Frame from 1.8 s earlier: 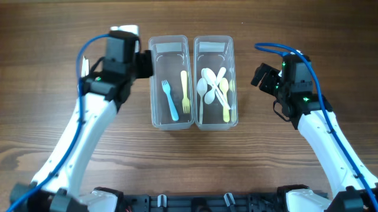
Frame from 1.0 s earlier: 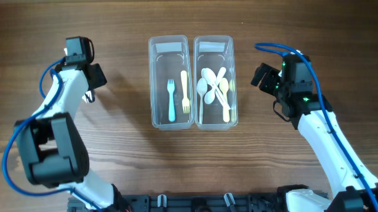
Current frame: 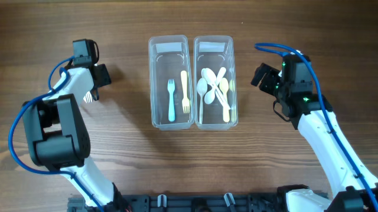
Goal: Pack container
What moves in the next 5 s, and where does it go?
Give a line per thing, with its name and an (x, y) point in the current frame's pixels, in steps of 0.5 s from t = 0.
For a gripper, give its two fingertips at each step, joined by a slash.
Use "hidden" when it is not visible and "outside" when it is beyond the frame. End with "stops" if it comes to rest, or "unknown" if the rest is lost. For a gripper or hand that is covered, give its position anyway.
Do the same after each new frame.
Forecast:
white plastic fork: (87, 81) (86, 81) (89, 79) (93, 77) (94, 74) (118, 66) (149, 66) (165, 78) (166, 85) stops
robot's left gripper: (89, 82)/(103, 77) (86, 82)/(99, 78) (91, 83)/(101, 80) (92, 80)/(101, 77) (97, 78)/(97, 78) (104, 57)/(104, 57) (159, 64)/(159, 64) (161, 67)/(173, 67) (111, 60)/(124, 58) (78, 75)/(90, 72) (82, 79)/(93, 76)

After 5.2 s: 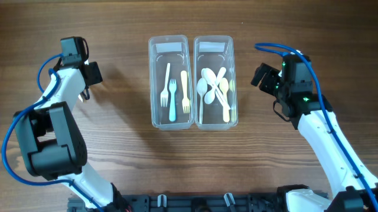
white plastic fork: (81, 79) (81, 79) (81, 79) (81, 79) (84, 79) (88, 78) (97, 78) (99, 79) (100, 80) (109, 78) (121, 74)
robot's left gripper: (81, 78)/(93, 75) (84, 82)/(96, 79) (83, 80)/(96, 78) (80, 80)/(93, 78) (81, 81)/(94, 79) (88, 79)/(97, 78) (96, 79)/(107, 78) (98, 83)/(106, 81) (103, 83)/(103, 83) (100, 82)/(100, 82) (109, 64)/(117, 61)

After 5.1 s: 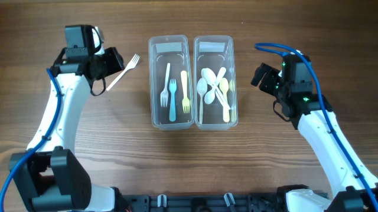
white plastic fork: (123, 72) (123, 72) (123, 72) (123, 72) (124, 73) (124, 71) (125, 60) (156, 65) (173, 93) (176, 98) (176, 98)
robot's left gripper: (109, 64)/(122, 59) (110, 62)/(126, 65) (117, 69)/(131, 75) (119, 65)/(133, 72) (123, 68)/(133, 74) (128, 72)/(128, 72) (119, 47)/(119, 47) (164, 61)/(165, 61) (169, 69)/(182, 70) (112, 54)/(136, 54) (51, 69)/(74, 64)

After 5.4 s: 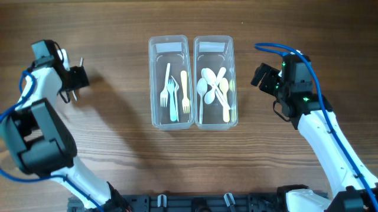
white plastic fork: (77, 79) (79, 79) (81, 79) hidden hidden hidden (161, 84) stops
robot's left gripper: (63, 86)/(85, 80) (78, 86)/(86, 85) (89, 85)/(90, 85) (98, 53)/(98, 53) (162, 69)/(162, 69) (166, 78)/(179, 78) (142, 56)/(170, 54) (81, 44)/(111, 32) stops
robot's right gripper: (257, 70)/(282, 82) (257, 70)/(282, 82) (257, 70)/(282, 82) (257, 70)/(282, 82) (257, 70)/(282, 82) (257, 70)/(282, 82) (257, 70)/(282, 82) (257, 70)/(282, 82) (257, 70)/(282, 82) (278, 59)/(307, 69) (321, 94)/(350, 96)

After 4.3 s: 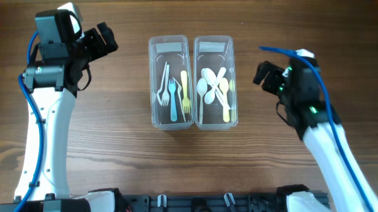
robot's left gripper: (81, 45)/(111, 33) (81, 45)/(111, 33) (81, 45)/(111, 33) (81, 45)/(111, 33) (81, 45)/(111, 33) (81, 45)/(111, 33) (81, 45)/(111, 33) (81, 45)/(111, 33) (81, 45)/(111, 33) (81, 45)/(111, 33) (52, 48)/(91, 37)
robot's right gripper: (261, 64)/(287, 75) (306, 77)/(336, 82) (318, 104)/(343, 108) (298, 100)/(323, 106) (272, 106)/(306, 101) (274, 105)/(308, 102) (270, 106)/(303, 103) (267, 109)/(300, 105) stops

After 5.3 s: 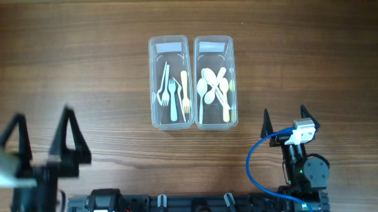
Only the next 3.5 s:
robot's left gripper: (23, 108)/(70, 103) (73, 119)/(108, 114) (91, 116)/(121, 111) (95, 117)/(124, 113) (94, 116)/(125, 114) stops

